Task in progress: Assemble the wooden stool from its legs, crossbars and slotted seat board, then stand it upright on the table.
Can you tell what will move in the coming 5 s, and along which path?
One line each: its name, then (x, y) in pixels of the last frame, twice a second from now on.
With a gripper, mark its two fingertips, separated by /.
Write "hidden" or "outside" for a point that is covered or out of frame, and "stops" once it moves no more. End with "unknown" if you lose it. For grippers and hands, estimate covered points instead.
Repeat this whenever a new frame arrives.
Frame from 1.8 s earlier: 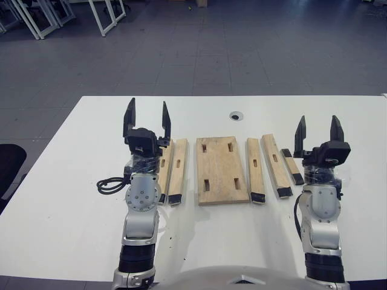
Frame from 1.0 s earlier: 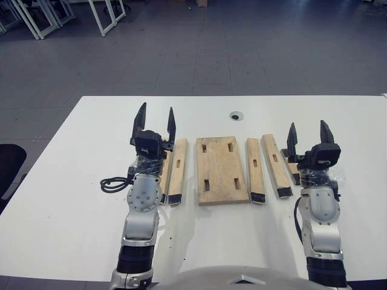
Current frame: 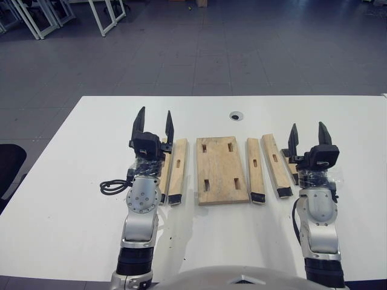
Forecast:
short wooden crossbar with black ends: (292, 166) (292, 166) (291, 166) (271, 141) (243, 135) (222, 149) (181, 148) (151, 152) (151, 150) (152, 154) (156, 150)
left gripper: (145, 106)/(169, 110) (144, 107)/(169, 111) (144, 109)/(168, 112) (176, 116)/(191, 114) (199, 123)/(210, 119) (201, 128)/(213, 127) (163, 128)/(172, 128) (134, 135)/(141, 135) (135, 134)/(142, 134) (141, 138)/(148, 138) (148, 132)/(154, 133)
right gripper: (294, 123)/(320, 121) (291, 153)/(311, 150) (290, 171)/(303, 169) (273, 153)/(283, 148) (248, 149)/(257, 140) (231, 163)/(238, 152) (235, 165)/(246, 151) (239, 166)/(252, 150) (239, 168)/(253, 152) stops

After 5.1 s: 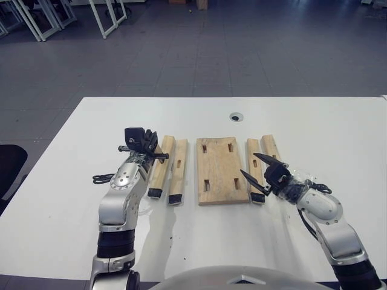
short wooden crossbar with black ends: (157, 149) (157, 145) (159, 143) (157, 143) (162, 139) (181, 119) (200, 99) (216, 83) (217, 82) (239, 102) (255, 104)
long wooden leg with black tip: (161, 167) (162, 165) (163, 164) (163, 163) (169, 160) (196, 145) (223, 130) (245, 118) (251, 117) (269, 129) (281, 127)
left gripper: (149, 130)/(155, 132) (144, 99)/(153, 100) (132, 73)/(143, 73) (121, 94)/(136, 95) (151, 174)/(167, 176) (166, 165)/(180, 169) (182, 157)/(193, 163) (195, 151)/(204, 158) (198, 153)/(207, 162) (192, 143)/(203, 153) (199, 162)/(205, 178)
right gripper: (240, 169)/(253, 153) (240, 169)/(253, 153) (239, 169)/(252, 153) (238, 172)/(251, 157) (238, 170)/(250, 155) (233, 153)/(238, 144) (228, 137)/(226, 132) (224, 124)/(217, 123) (227, 123)/(224, 120) (246, 134)/(245, 131) (257, 133)/(259, 130)

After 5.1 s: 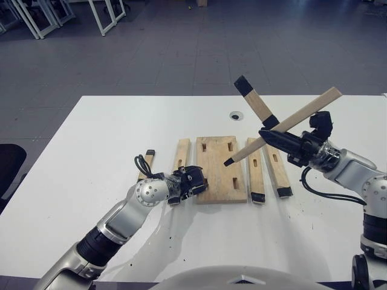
slotted wooden seat board: (220, 170) (198, 184) (196, 184) (196, 178) (207, 184) (206, 180) (206, 180) (207, 179) (207, 178) (210, 178) (217, 178)
short wooden crossbar with black ends: (258, 104) (239, 116) (220, 124) (206, 126) (221, 128) (220, 124) stops
long wooden leg with black tip: (283, 126) (267, 129) (246, 133) (232, 128) (247, 132) (247, 127) (246, 128) (248, 128) (248, 127) (248, 126) (248, 123)
long wooden leg with black tip: (178, 171) (171, 170) stops
long wooden leg with black tip: (276, 166) (276, 166) (276, 166) (276, 166) (276, 166) (276, 166) (276, 166) (276, 166) (276, 166) (279, 160) (286, 147)
left gripper: (201, 168)/(206, 185) (183, 179)/(178, 195) (182, 179)/(174, 194) (185, 176)/(178, 193) (193, 176)/(186, 193) (194, 170)/(187, 187) (193, 170)/(188, 186) (194, 167)/(189, 184) (188, 158)/(188, 175) (182, 155)/(187, 172) (190, 172)/(193, 190)
right gripper: (259, 132)/(262, 129) (243, 140)/(250, 137) (227, 143)/(236, 135) (218, 143)/(226, 131) (232, 147)/(240, 135) (237, 160)/(245, 148) (261, 92)/(280, 80) (250, 53)/(271, 47) (284, 79)/(305, 81) (281, 158)/(302, 158) (285, 155)/(301, 155)

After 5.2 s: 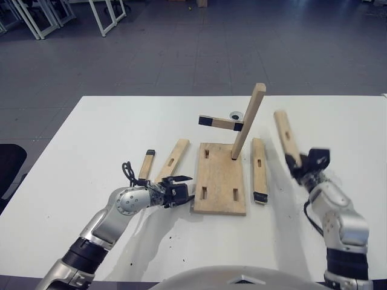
slotted wooden seat board: (220, 178) (235, 175) (243, 172) (243, 172) (243, 172) (241, 174) (239, 176) (239, 176) (240, 176) (242, 175) (244, 174)
long wooden leg with black tip: (249, 122) (248, 114) (247, 109) (247, 109) (247, 109) (245, 111) (241, 114) (241, 115) (242, 114) (244, 114) (247, 113)
long wooden leg with black tip: (259, 170) (267, 168) (273, 166) stops
long wooden leg with black tip: (288, 143) (271, 78) (226, 82) (210, 111) (192, 114) (179, 121) (185, 133) (189, 137) (196, 134) (200, 132) (203, 131)
left gripper: (193, 178)/(195, 196) (207, 151)/(213, 163) (212, 114)/(222, 118) (216, 113)/(228, 113) (197, 117)/(209, 119) (186, 122)/(196, 126) (193, 133)/(201, 139) (197, 138)/(205, 145) (202, 135)/(211, 144) (205, 134)/(213, 143) (207, 132)/(216, 142)
right gripper: (286, 155)/(301, 154) (281, 105)/(291, 104) (255, 117)/(258, 115) (246, 143)/(243, 136) (241, 159)/(243, 149) (240, 179)/(243, 164) (241, 192)/(243, 173) (241, 192)/(244, 175) (238, 180)/(242, 164) (228, 145)/(233, 127) (218, 110)/(224, 90)

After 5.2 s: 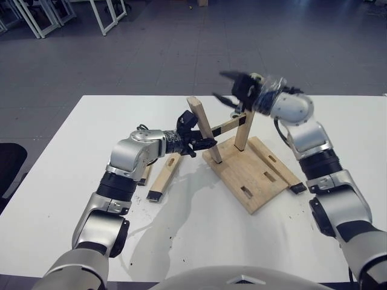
slotted wooden seat board: (245, 173) (246, 177) (247, 180) (246, 179) (245, 178) (244, 178) (242, 182) (239, 185) stops
short wooden crossbar with black ends: (228, 126) (228, 130) (229, 132) (230, 130) (230, 128) (232, 127) (235, 130) (238, 132) stops
short wooden crossbar with black ends: (146, 167) (146, 167) (146, 167) (146, 167) (146, 167) (146, 167) (146, 167) (146, 167) (141, 144) (135, 115) (129, 85)
long wooden leg with black tip: (248, 112) (251, 116) (253, 118) (253, 117) (253, 116) (255, 116) (261, 121) (267, 125) stops
left gripper: (209, 132)/(217, 142) (210, 134)/(218, 145) (208, 130)/(218, 139) (196, 95)/(208, 103) (183, 61)/(198, 66) (169, 31)/(187, 34) (153, 17)/(174, 18) (137, 3)/(161, 3) (130, 29)/(152, 30) (125, 66)/(144, 67) (120, 103)/(135, 104)
right gripper: (213, 94)/(220, 73) (217, 111)/(222, 93) (224, 128)/(228, 112) (242, 146)/(247, 131) (260, 163)/(266, 151) (273, 177)/(281, 166) (269, 175)/(277, 163) (265, 173)/(273, 161) (268, 141)/(279, 133) (272, 103)/(287, 98) (276, 64)/(296, 63)

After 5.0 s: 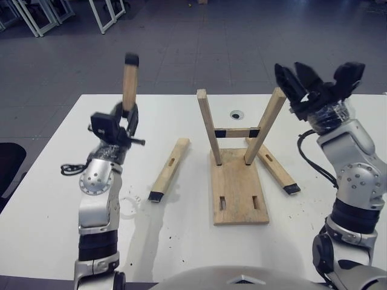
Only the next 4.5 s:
short wooden crossbar with black ends: (129, 85) (213, 34) (216, 56) (221, 66) (269, 96) (290, 127) (278, 145) (282, 143) (287, 140) (282, 141)
long wooden leg with black tip: (272, 165) (272, 165) (272, 165) (272, 165) (272, 165) (272, 165) (274, 165) (281, 164) stops
left gripper: (120, 103)/(135, 104) (186, 51)/(202, 66) (191, 69)/(205, 84) (181, 73)/(195, 88) (148, 77)/(168, 92) (130, 80)/(152, 95) (132, 82)/(154, 97) (133, 85)/(154, 100) stops
right gripper: (276, 64)/(296, 63) (223, 52)/(236, 53) (221, 22)/(233, 25) (236, 33)/(245, 30) (281, 74)/(289, 69) (297, 110)/(304, 106) (282, 129)/(288, 125) (284, 127)/(289, 124) (307, 59)/(318, 59) (294, 95)/(303, 94)

